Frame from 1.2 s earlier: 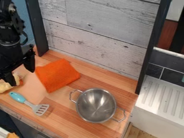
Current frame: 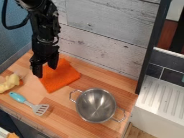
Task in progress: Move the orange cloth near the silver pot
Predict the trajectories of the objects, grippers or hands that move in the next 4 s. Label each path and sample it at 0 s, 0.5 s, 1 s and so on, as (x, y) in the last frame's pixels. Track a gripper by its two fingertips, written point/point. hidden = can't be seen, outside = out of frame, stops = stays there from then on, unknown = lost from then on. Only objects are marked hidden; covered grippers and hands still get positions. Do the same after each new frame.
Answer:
orange cloth: (57, 75) (57, 75) (57, 75) (72, 75) (95, 78) (112, 87) (114, 94) (112, 97) (111, 99)
silver pot: (96, 105) (96, 105) (96, 105) (96, 105) (96, 106) (96, 108) (96, 117) (95, 121) (95, 123)
black robot gripper: (40, 78)/(54, 69) (45, 79)/(58, 70) (48, 81)/(60, 71) (62, 80)/(74, 71) (84, 83)/(97, 74) (99, 91)/(114, 84) (99, 96)/(117, 90) (96, 92)/(114, 86) (94, 90)/(113, 84)

